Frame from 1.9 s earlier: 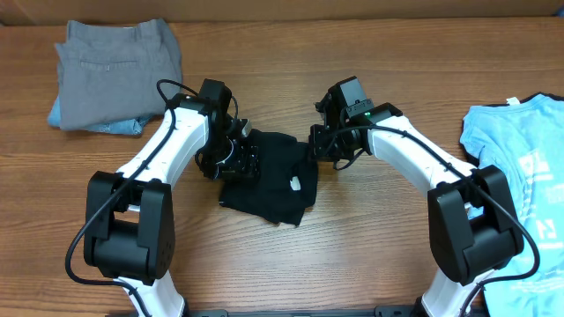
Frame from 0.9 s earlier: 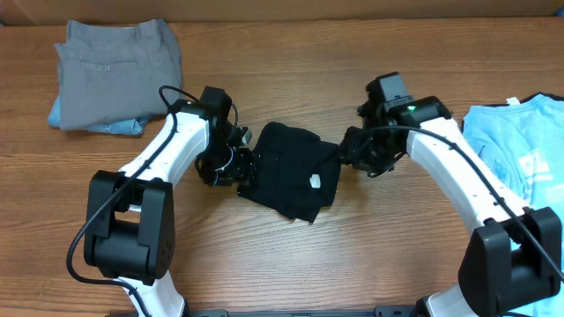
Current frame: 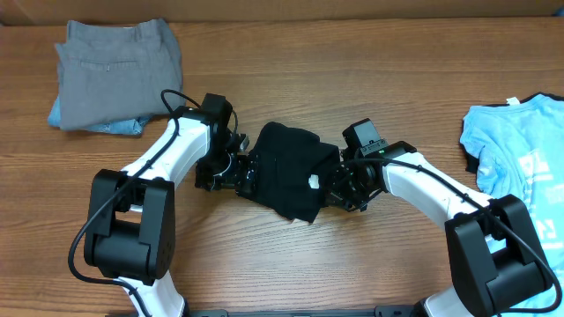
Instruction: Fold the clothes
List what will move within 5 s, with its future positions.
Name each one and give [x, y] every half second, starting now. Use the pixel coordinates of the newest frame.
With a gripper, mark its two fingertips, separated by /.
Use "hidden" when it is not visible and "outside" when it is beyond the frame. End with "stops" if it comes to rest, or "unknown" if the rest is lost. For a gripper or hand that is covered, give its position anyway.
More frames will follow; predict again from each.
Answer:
black folded garment: [289, 171] [289, 171] [288, 171] [287, 171] [292, 172] [297, 174] [287, 164] [223, 105] [159, 47] [121, 66] [114, 70]
robot's left gripper: [220, 188]/[254, 190] [215, 157]/[252, 158] [237, 149]/[267, 146] [242, 157]/[271, 153] [268, 165]/[292, 159] [290, 174]/[302, 170] [288, 175]/[291, 173] [234, 96]/[237, 94] [143, 50]/[148, 47] [67, 99]/[97, 73] [31, 86]/[45, 72]
robot's right gripper: [321, 201]/[323, 202] [327, 186]/[338, 190] [315, 156]/[324, 160] [311, 174]/[318, 178] [310, 174]/[317, 178] [311, 174]/[317, 178] [333, 168]/[339, 172] [351, 141]/[356, 146] [352, 146]/[358, 151] [354, 153]/[360, 157] [355, 147]/[361, 152]

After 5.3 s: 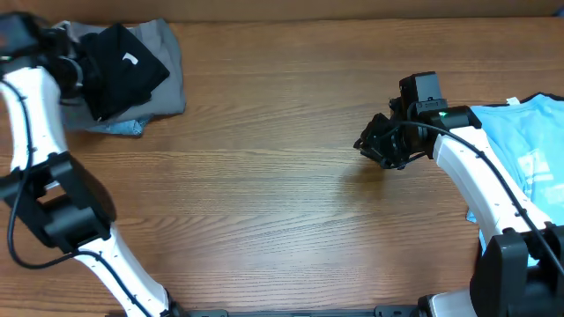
robot's left gripper: [103, 77]/[103, 77] [95, 105]/[113, 92] [64, 72]/[92, 55] [96, 77]/[157, 75] [151, 113]/[216, 126] stops
robot's right gripper: [355, 147]/[361, 152] [355, 148]/[362, 153] [354, 145]/[362, 150] [375, 97]/[393, 99] [392, 101]/[439, 98] [389, 107]/[435, 104] [417, 101]/[474, 98] [422, 138]/[476, 138] [415, 171]/[466, 168] [398, 178]/[444, 172] [394, 182]/[439, 177]

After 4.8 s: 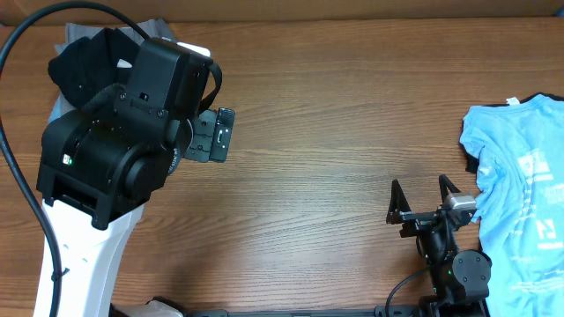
robot's left gripper: [149, 110]/[214, 123] [149, 110]/[214, 123] [128, 91]/[196, 93] [88, 108]/[152, 97] [101, 172]/[157, 161] [125, 183]/[173, 174] [135, 191]/[181, 182] stops

